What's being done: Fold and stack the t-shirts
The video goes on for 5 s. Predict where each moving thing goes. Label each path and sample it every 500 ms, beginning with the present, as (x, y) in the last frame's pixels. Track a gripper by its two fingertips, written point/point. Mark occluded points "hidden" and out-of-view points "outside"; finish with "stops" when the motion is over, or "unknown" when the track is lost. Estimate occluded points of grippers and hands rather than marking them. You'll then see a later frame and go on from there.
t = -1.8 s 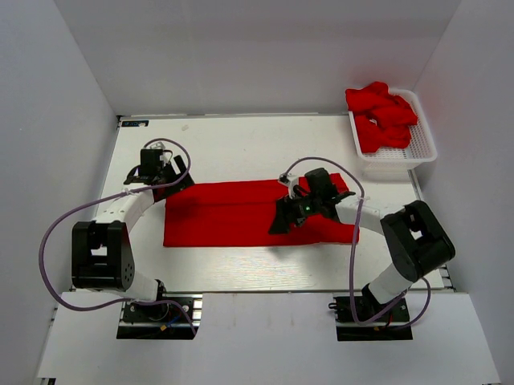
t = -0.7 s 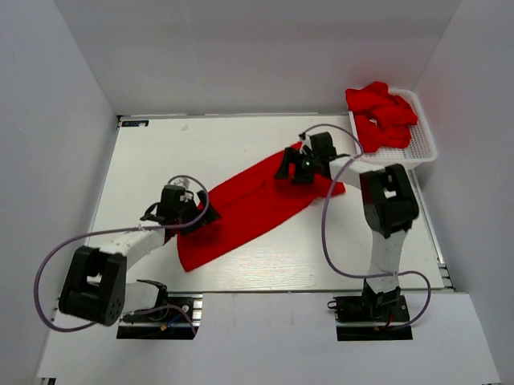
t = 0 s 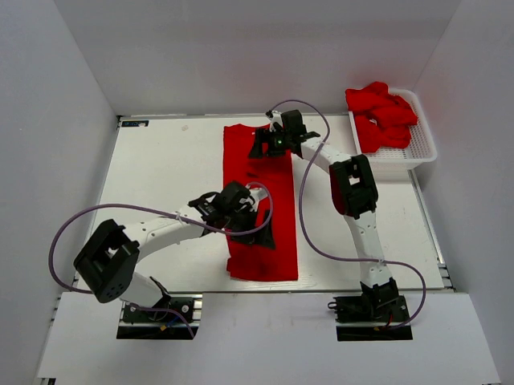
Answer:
red t-shirt: (259, 203) (258, 203) (257, 191) stops
robot's left gripper: (253, 244)/(275, 248) (203, 206)/(231, 200) (186, 185)/(211, 175) (206, 205)/(231, 200) (225, 248)/(249, 249) (230, 254)/(253, 257) (239, 258)/(247, 259) (243, 262)/(243, 262) (251, 245)/(251, 245) (249, 249)/(249, 249) (247, 252)/(247, 252)
robot's right gripper: (249, 156)/(265, 154) (260, 164)/(279, 161) (248, 149)/(267, 148) (258, 152)/(277, 148) (284, 214)/(302, 210) (291, 243)/(309, 240) (297, 251)/(304, 251) (301, 250)/(301, 250) (296, 236)/(301, 235) (292, 243)/(311, 240) (295, 250)/(298, 250)

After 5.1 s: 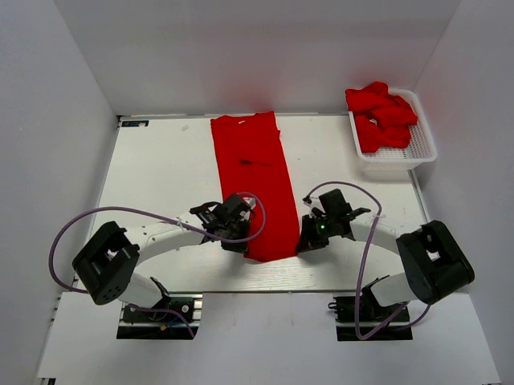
red t-shirt: (257, 188) (256, 183) (253, 169) (251, 161) (251, 159) (251, 158) (251, 158) (251, 158) (251, 158) (251, 158) (250, 167)
robot's left gripper: (247, 252)/(247, 252) (245, 238)/(245, 238) (235, 197)/(235, 197) (229, 173)/(229, 173) (227, 163)/(227, 163) (216, 161)/(233, 158) (195, 143)/(218, 136) (218, 190)/(240, 187) (220, 193)/(242, 190) (224, 193)/(243, 191) (233, 201)/(233, 201)
robot's right gripper: (297, 250)/(297, 250) (295, 231)/(295, 231) (285, 186)/(285, 186) (280, 159)/(280, 159) (279, 152)/(279, 152) (270, 148)/(280, 149) (274, 140)/(291, 141) (282, 180)/(299, 181) (279, 187)/(295, 188) (278, 185)/(293, 187) (287, 195)/(287, 195)

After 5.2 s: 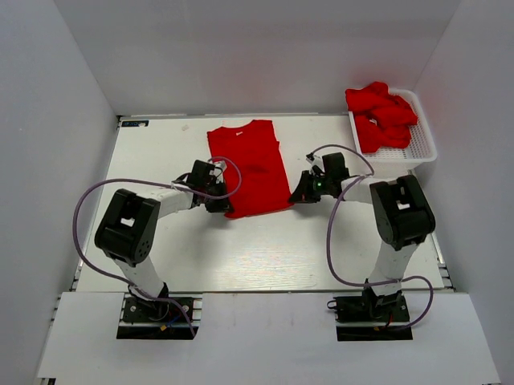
red t-shirt: (250, 170) (255, 182) (255, 179) (250, 171) (248, 163) (247, 161) (246, 160) (246, 159) (246, 158) (227, 154) (195, 148)
robot's left gripper: (233, 210)/(233, 210) (237, 222)/(237, 222) (231, 182)/(231, 182) (221, 159)/(221, 159) (221, 149)/(221, 149) (217, 147)/(224, 144) (197, 129)/(216, 118) (207, 163)/(229, 159) (209, 163)/(225, 161) (205, 156)/(205, 156) (168, 132)/(168, 132)
robot's right gripper: (290, 200)/(290, 200) (299, 209)/(299, 209) (289, 170)/(289, 170) (279, 142)/(279, 142) (274, 133)/(274, 133) (271, 132)/(272, 132) (272, 121)/(287, 122) (278, 145)/(294, 144) (290, 155)/(309, 152) (301, 162)/(322, 160) (300, 162)/(321, 161)

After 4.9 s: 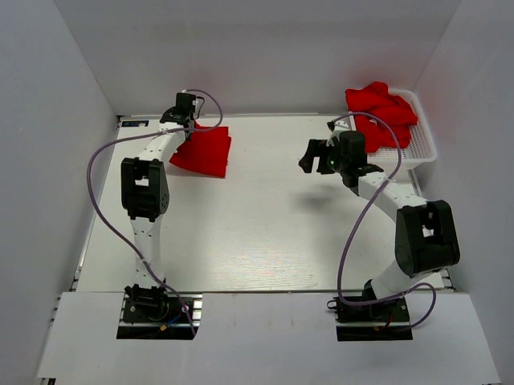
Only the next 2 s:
red t-shirt: (202, 150) (160, 139) (157, 137) stops
robot's left gripper: (172, 136)/(172, 136) (137, 125)/(137, 125) (125, 120)/(138, 123) (122, 123)/(148, 124) (135, 136)/(163, 131)

